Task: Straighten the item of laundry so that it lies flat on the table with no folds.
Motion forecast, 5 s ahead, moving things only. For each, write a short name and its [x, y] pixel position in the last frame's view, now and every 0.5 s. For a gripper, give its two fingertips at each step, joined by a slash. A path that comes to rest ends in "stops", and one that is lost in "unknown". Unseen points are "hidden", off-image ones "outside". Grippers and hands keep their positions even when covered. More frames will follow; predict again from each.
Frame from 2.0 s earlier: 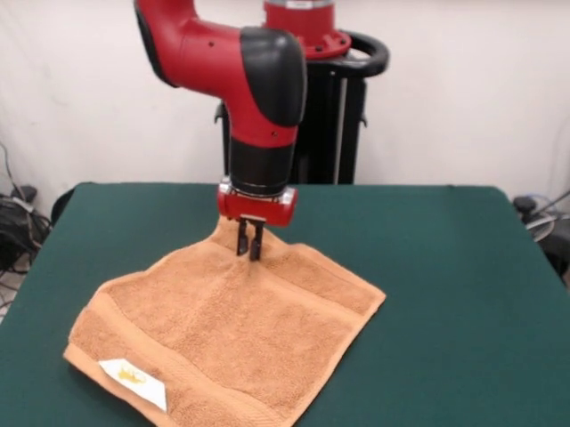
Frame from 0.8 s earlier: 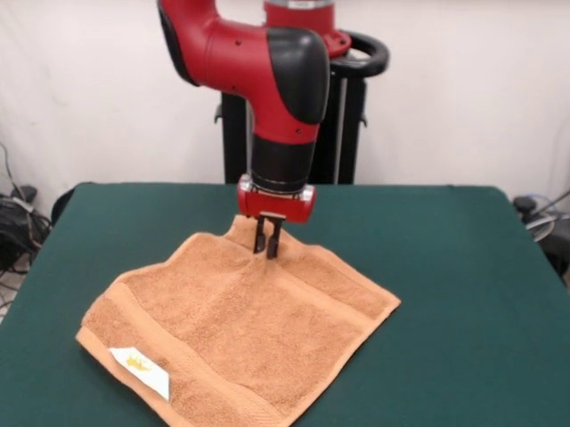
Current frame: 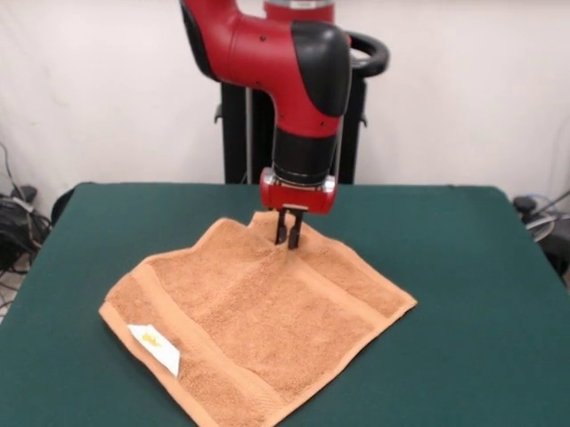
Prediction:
orange towel: [254, 317] [256, 314] [253, 310] [248, 309] [244, 307] [243, 304] [244, 303] [248, 302] [253, 298] stops
gripper: [292, 243]/[292, 243] [292, 239]/[292, 239] [287, 237]/[287, 237] [279, 236]/[279, 236] [273, 233]/[273, 233] [274, 233]/[274, 233] [275, 232]/[275, 232] [281, 231]/[281, 231] [288, 227]/[288, 227] stops

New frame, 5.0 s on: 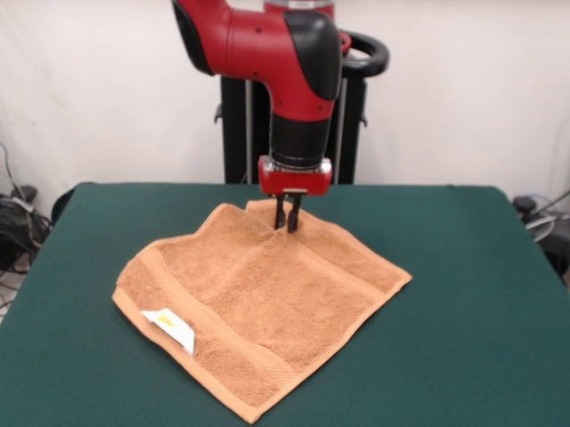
gripper: [291, 226]/[291, 226] [296, 223]/[296, 223] [321, 215]/[297, 216] [319, 217]/[295, 217] [294, 226]/[270, 222] [283, 235]/[260, 229] [282, 237]/[259, 231] [283, 238]/[260, 230] [280, 248]/[258, 239] [283, 251]/[261, 241] [287, 263]/[265, 252]

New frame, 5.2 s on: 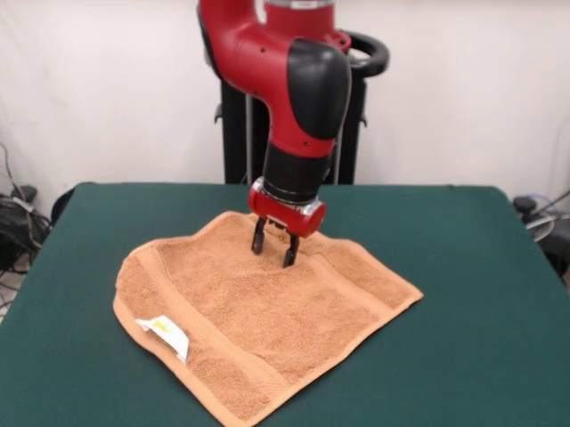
gripper: [287, 263]/[265, 252] [287, 263]/[265, 252] [308, 251]/[286, 240] [329, 243]/[306, 233] [335, 245]/[311, 236] [342, 253]/[319, 241] [331, 253]/[309, 240] [321, 240]/[298, 226] [319, 242]/[296, 228] [306, 271]/[281, 256] [338, 282]/[312, 267]

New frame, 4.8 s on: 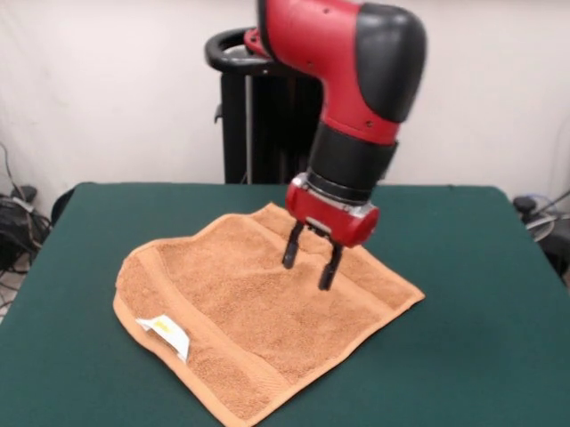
gripper: [320, 283]/[295, 268] [366, 275]/[340, 260] [350, 270]/[326, 255] [322, 267]/[299, 251] [305, 266]/[282, 248] [281, 293]/[258, 275] [307, 304]/[283, 288] [336, 303]/[311, 289] [344, 299]/[318, 285] [332, 304]/[307, 289] [299, 305]/[276, 289]

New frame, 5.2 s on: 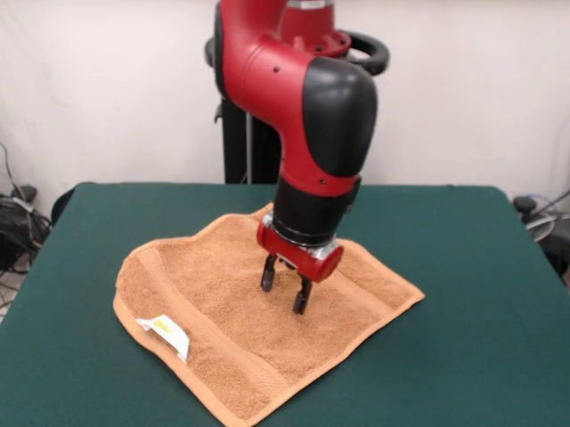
orange towel: [258, 305] [258, 306] [258, 306] [258, 307] [258, 307] [259, 307] [270, 310] [291, 314] [310, 316] [321, 316] [319, 315]
gripper: [295, 306]/[272, 291] [292, 313]/[268, 298] [291, 315]/[267, 300] [291, 315]/[267, 300] [291, 315]/[267, 300] [293, 314]/[269, 299] [301, 316]/[278, 302] [335, 320]/[310, 306] [363, 318]/[338, 305] [378, 318]/[352, 306] [369, 313]/[341, 304]

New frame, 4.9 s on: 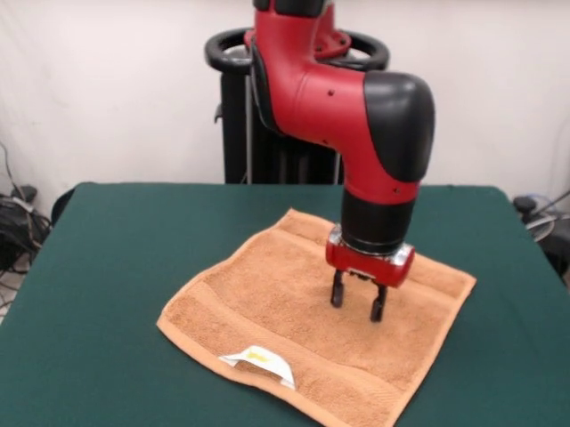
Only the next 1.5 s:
gripper: [372, 315]/[344, 305] [319, 273]/[290, 265] [232, 199]/[199, 190] [97, 192]/[56, 184]

